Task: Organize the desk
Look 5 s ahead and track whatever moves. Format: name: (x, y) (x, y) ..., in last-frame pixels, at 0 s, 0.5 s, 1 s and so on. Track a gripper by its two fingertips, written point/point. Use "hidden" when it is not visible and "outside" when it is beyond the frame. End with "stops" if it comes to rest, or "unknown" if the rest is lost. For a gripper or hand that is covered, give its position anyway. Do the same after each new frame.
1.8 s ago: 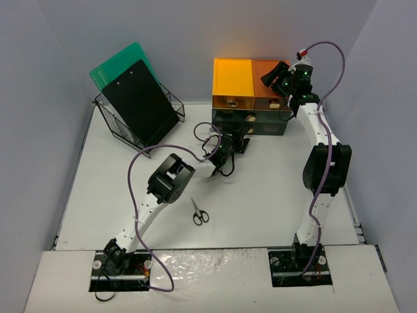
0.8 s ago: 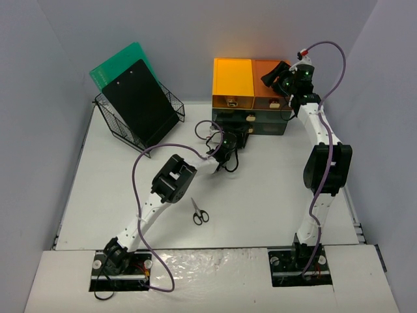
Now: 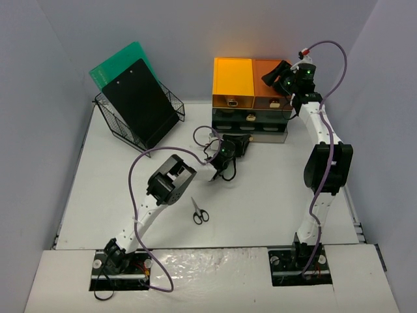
translucent grey drawer with gold knob: (250, 133) (250, 140) stops
robot's left gripper: (248, 139)/(249, 136) (251, 150)/(251, 147) (258, 152)/(260, 143) (234, 167)/(244, 161) (190, 222)/(200, 219) (195, 224)/(205, 221) (201, 216)/(211, 213) (197, 218)/(207, 216) (197, 218)/(205, 216) (196, 217)/(203, 215) (193, 218)/(200, 216)

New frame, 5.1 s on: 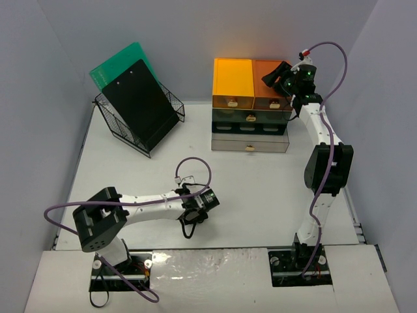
black-handled scissors: (199, 213) (199, 213) (199, 213) (200, 213) hidden hidden hidden (230, 139) (231, 137) (233, 134) (232, 133)
robot's left gripper: (194, 218)/(199, 216) (194, 217)/(198, 216) (197, 218)/(200, 218) (199, 218)/(201, 218) (203, 206)/(205, 206) (221, 179)/(224, 180) (223, 146)/(224, 147) (227, 148)/(228, 150) (224, 141)/(225, 143) (228, 136)/(229, 137) (226, 131)/(227, 132)

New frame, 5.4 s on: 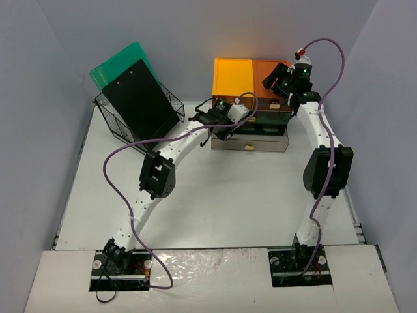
translucent grey drawer with gold knob: (250, 140) (250, 141) (250, 142) (250, 142) (250, 141) (250, 140) (250, 135) (249, 129) stops
robot's left gripper: (226, 134)/(227, 135) (225, 134)/(227, 136) (217, 131)/(225, 137) (225, 137)/(235, 146) (223, 161)/(235, 169) (232, 150)/(245, 156) (230, 139)/(245, 144) (239, 126)/(253, 132) (235, 131)/(250, 138) (216, 139)/(235, 148) (172, 162)/(196, 169)
robot's right gripper: (263, 83)/(272, 87) (263, 83)/(272, 87) (262, 83)/(271, 87) (260, 83)/(269, 87) (259, 83)/(268, 87) (259, 83)/(268, 88) (259, 83)/(268, 88) (259, 84)/(268, 88) (259, 84)/(268, 88) (258, 82)/(268, 87) (253, 87)/(272, 95)

